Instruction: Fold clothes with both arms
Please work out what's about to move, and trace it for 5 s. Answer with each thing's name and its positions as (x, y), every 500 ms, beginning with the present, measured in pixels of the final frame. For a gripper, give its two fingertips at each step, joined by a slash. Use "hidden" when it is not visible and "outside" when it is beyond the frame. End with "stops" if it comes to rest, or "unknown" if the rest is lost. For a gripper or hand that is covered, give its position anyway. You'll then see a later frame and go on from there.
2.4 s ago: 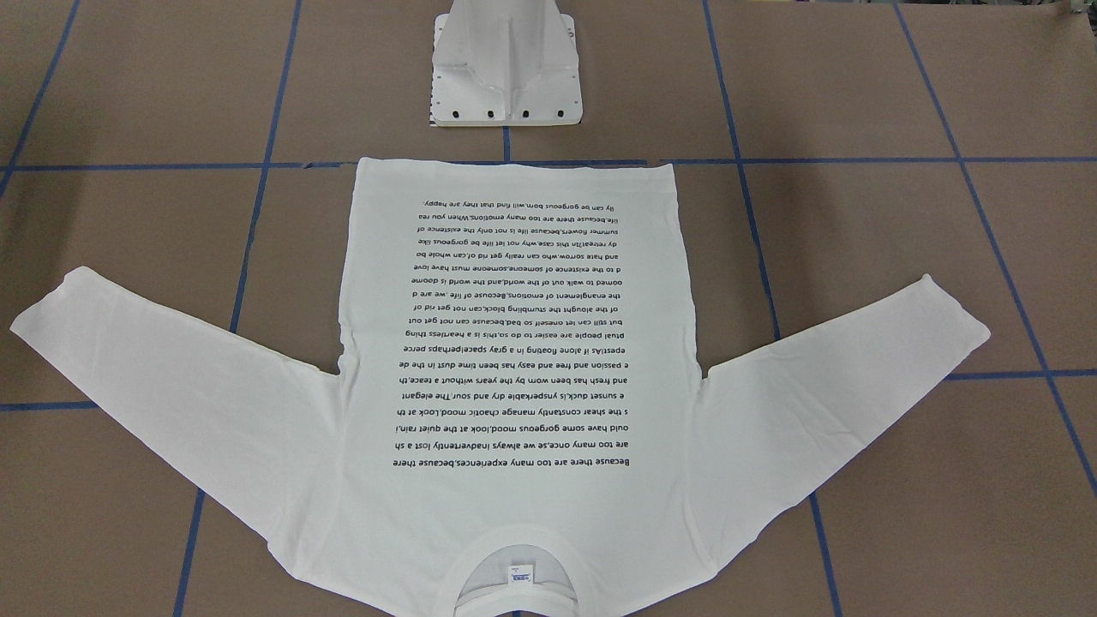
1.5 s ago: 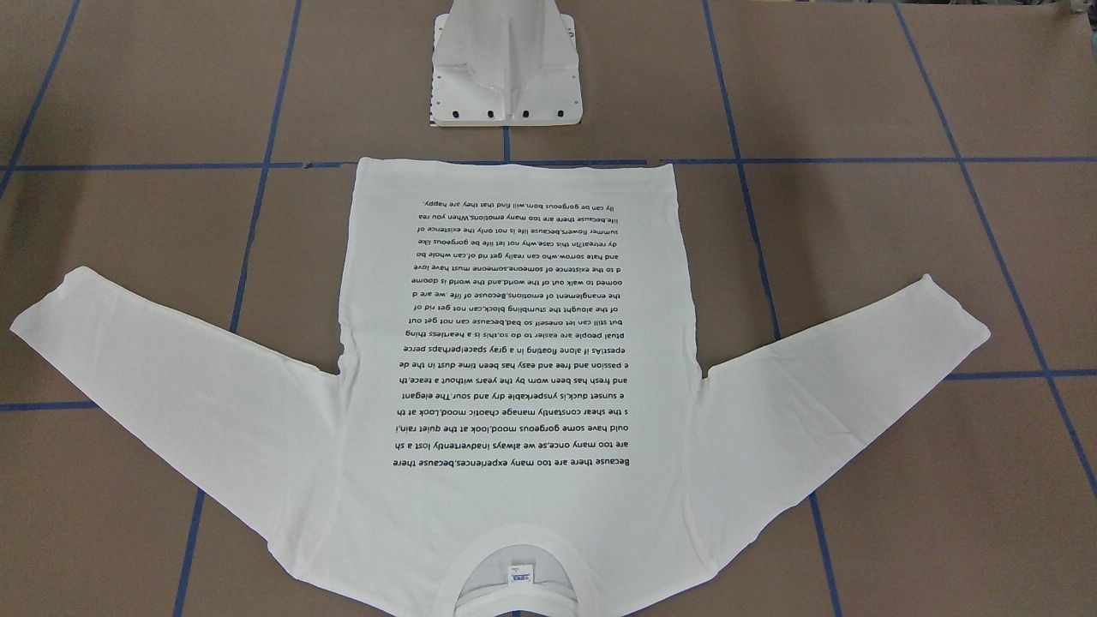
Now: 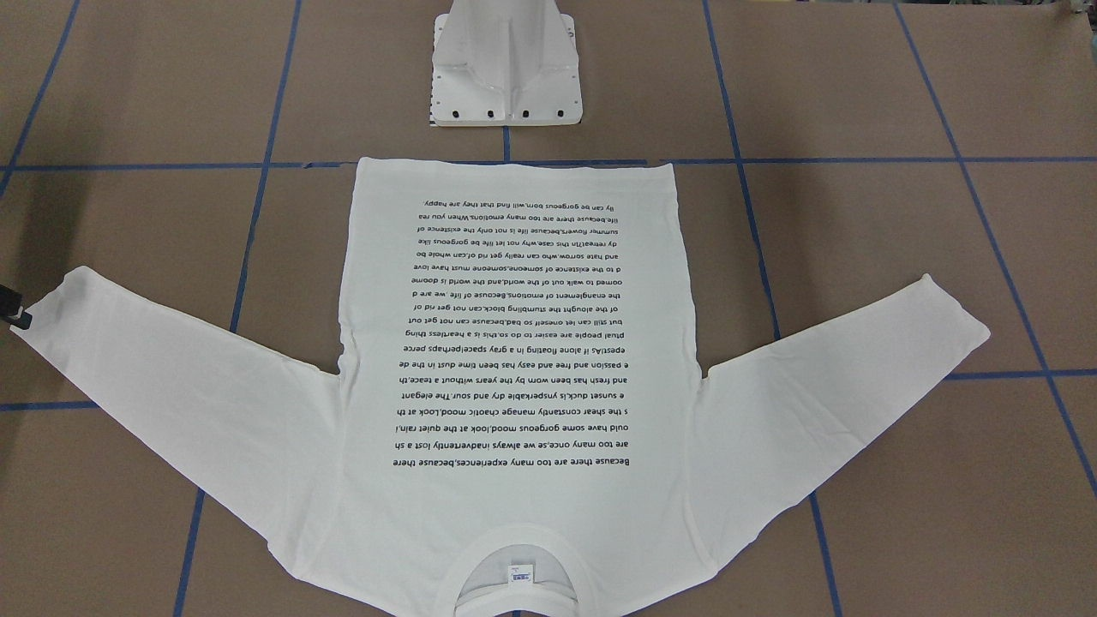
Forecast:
white long-sleeve shirt: (511, 398) (511, 398) (511, 398) (519, 399) (530, 400) (540, 401) (549, 401) stops
robot's left gripper: outside outside outside outside outside outside outside outside outside outside/(1065, 245) (1070, 297)/(1012, 286)
robot's right gripper: (42, 324)/outside (43, 325)/(3, 328) (27, 325)/(25, 325) (46, 319)/(44, 319) (161, 339)/(160, 339) (385, 337)/(384, 337) (577, 322)/(575, 322) (637, 310)/(636, 310) (655, 320)/(653, 320) (704, 321)/(654, 320) (620, 342)/(552, 334)

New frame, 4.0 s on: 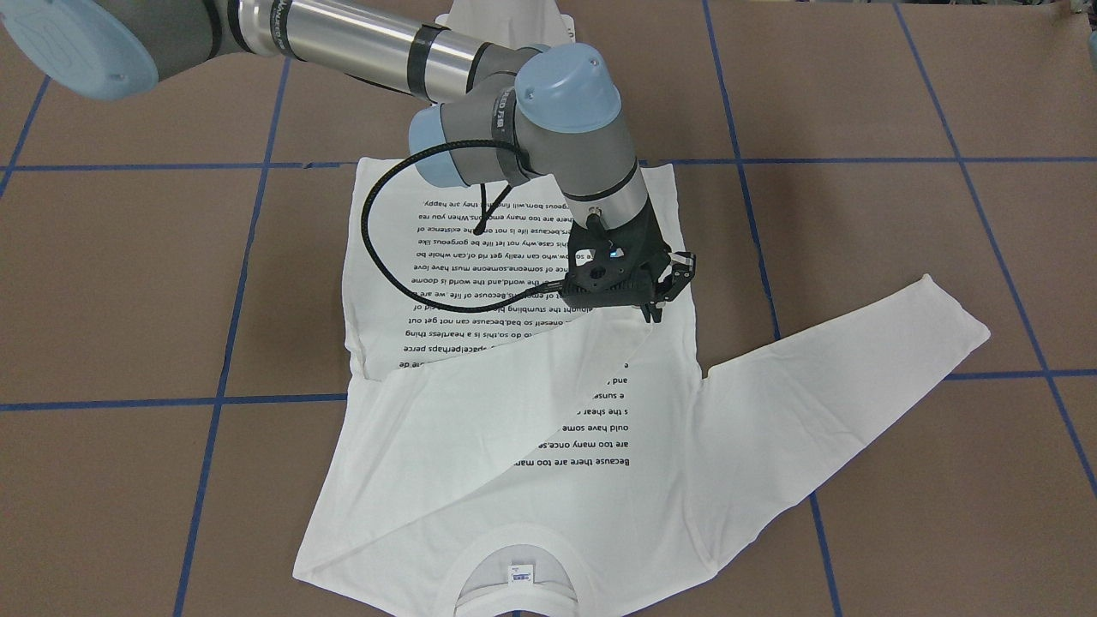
white long-sleeve shirt: (555, 401) (555, 401) (555, 401) (555, 401) (555, 401) (555, 401) (555, 401) (552, 401) (542, 402) (531, 402) (524, 402)
robot's left gripper: outside outside/(1059, 246) (1063, 301)/(1006, 291) (1014, 330)/(968, 325) (1002, 339)/(967, 336) (998, 336)/(969, 335) (985, 334)/(962, 333) (959, 338)/(958, 338) (917, 334)/(916, 334) (751, 331)/(750, 331) (514, 280)/(513, 279)
robot's right gripper: (656, 321)/(654, 321) (708, 320)/(655, 319) (598, 346)/(531, 338) (358, 382)/(301, 367) (298, 384)/(242, 369) (295, 384)/(240, 369) (295, 382)/(240, 367) (294, 381)/(238, 366) (260, 386)/(206, 370) (177, 384)/(119, 372) (129, 373)/(70, 362)

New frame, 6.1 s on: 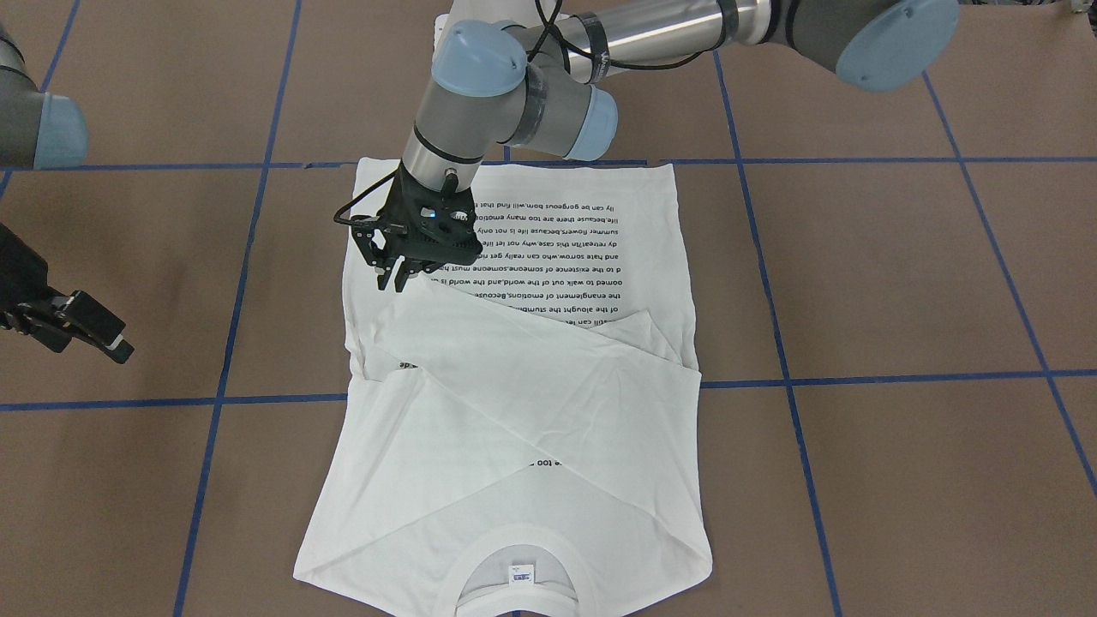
robot's left gripper: (391, 290)/(381, 288) (437, 272)/(385, 265) (573, 253)/(519, 238) (664, 264)/(612, 249) (680, 267)/(628, 254) (684, 268)/(632, 255) (685, 268)/(632, 255) (684, 267)/(632, 256) (693, 234)/(647, 232) (686, 171)/(648, 177) (679, 153)/(648, 159)
robot's right gripper: (124, 357)/(65, 347) (174, 325)/(119, 315) (299, 244)/(251, 234) (370, 191)/(327, 178) (385, 166)/(347, 151) (387, 169)/(351, 152) (376, 170)/(360, 163) (368, 164)/(368, 164) (361, 160)/(360, 160) stops

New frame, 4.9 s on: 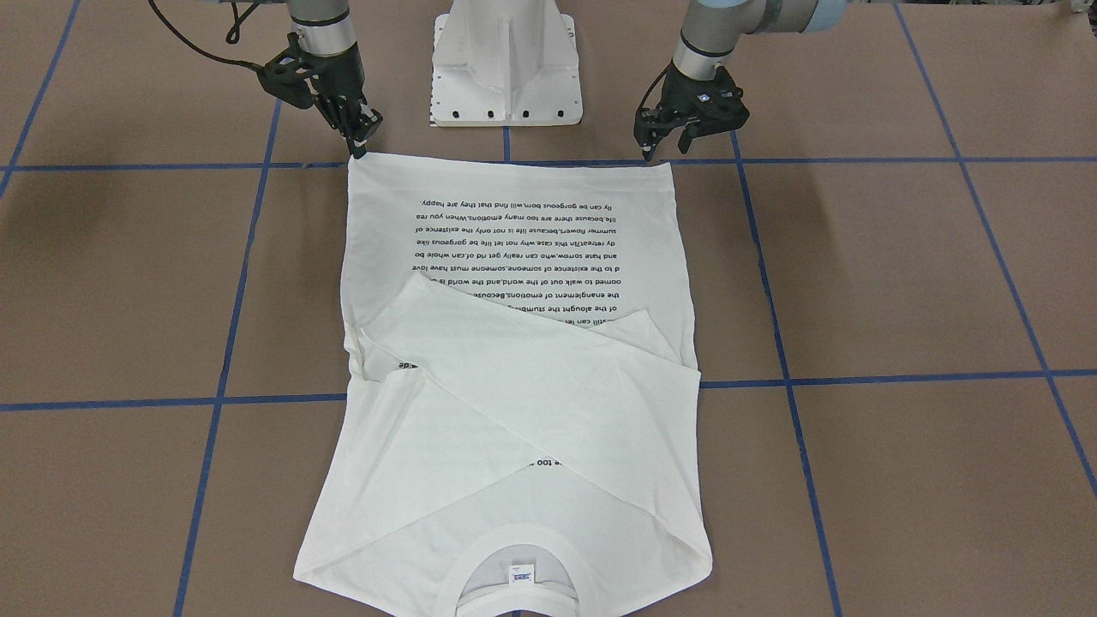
white long-sleeve shirt: (513, 398) (513, 398) (513, 398) (513, 398) (513, 398) (516, 374) (521, 336) (520, 339) (523, 359) (527, 384) (531, 410)
robot's left gripper: (680, 153)/(647, 160) (679, 157)/(652, 163) (678, 166)/(659, 171) (675, 167)/(656, 171) (664, 169)/(662, 169) (646, 126)/(646, 126) (627, 77)/(627, 77) (642, 104)/(641, 104) (686, 245)/(686, 245) (713, 359)/(712, 359) (726, 415)/(726, 415)
robot's right gripper: (359, 159)/(358, 159) (360, 159)/(359, 158) (360, 158)/(359, 158) (360, 159)/(359, 158) (361, 158)/(360, 158) (370, 139)/(369, 138) (366, 108)/(365, 107) (350, 142)/(349, 142) (330, 268)/(329, 267) (314, 395)/(313, 395) (337, 473)/(336, 472)

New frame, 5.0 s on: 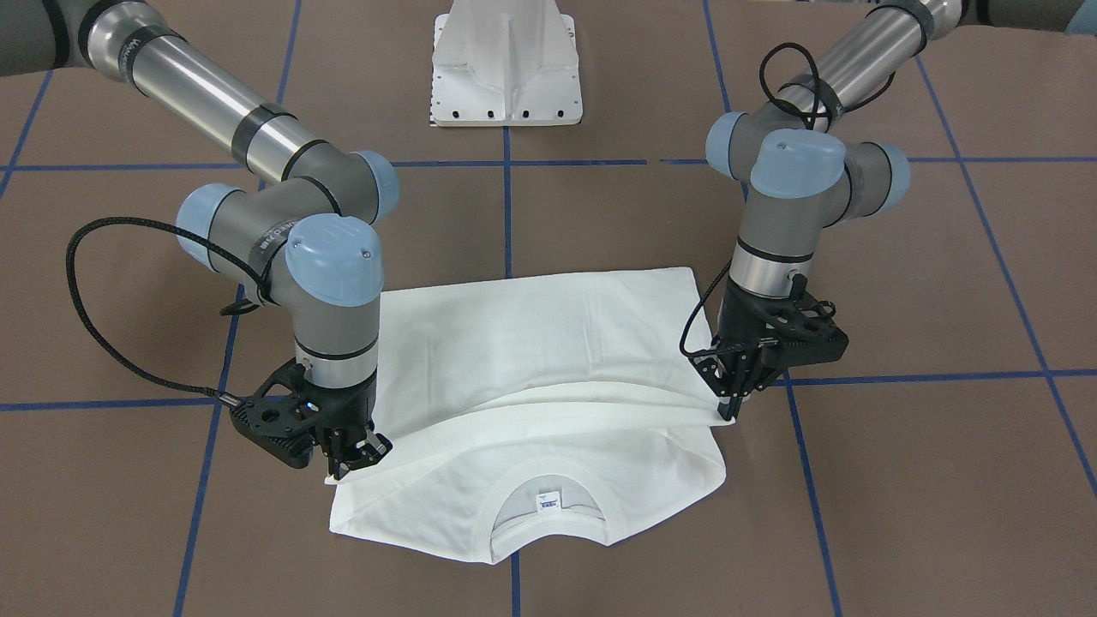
white long-sleeve shirt: (531, 411) (529, 413) (527, 414) (526, 415) (526, 415) (526, 415) (526, 415) (523, 413) (461, 347) (419, 297) (411, 276)
robot's left gripper: (726, 416)/(726, 416) (727, 443)/(726, 443) (738, 448)/(720, 450) (752, 449)/(720, 452) (757, 443)/(723, 447) (755, 441)/(720, 444) (759, 439)/(725, 442) (765, 436)/(731, 439) (748, 406)/(714, 407) (668, 281)/(637, 280) (605, 196)/(570, 200)
robot's right gripper: (337, 474)/(336, 473) (336, 480)/(335, 480) (339, 493)/(320, 479) (335, 419)/(303, 396) (354, 325)/(323, 300) (363, 319)/(331, 291) (363, 316)/(342, 296) (355, 298)/(354, 297) (322, 209)/(321, 208) (329, 103)/(327, 102) (336, 80)/(318, 67)

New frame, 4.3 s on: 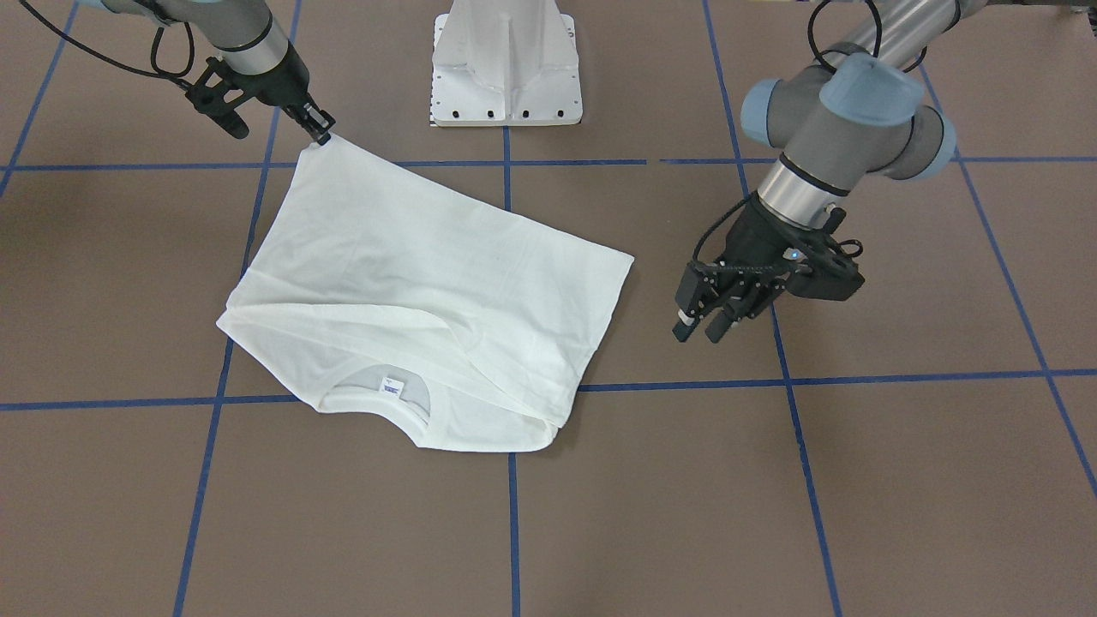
white long-sleeve shirt: (422, 305) (414, 284) (406, 262) (399, 245) (399, 245) (399, 245) (399, 245) (399, 245) (399, 245) (417, 263) (469, 312)
robot's left gripper: (704, 333)/(674, 331) (616, 211)/(584, 214) (599, 188)/(562, 195) (601, 214)/(565, 223) (598, 230)/(567, 239) (593, 239)/(580, 243) (600, 232)/(582, 237) (605, 226)/(575, 237) (596, 222)/(569, 230) (591, 234)/(589, 235) (651, 313)/(650, 313)
robot's right gripper: (326, 132)/(325, 131) (330, 74)/(327, 73) (332, 134)/(299, 106) (305, 249)/(262, 222) (290, 285)/(242, 261) (287, 288)/(239, 264) stops

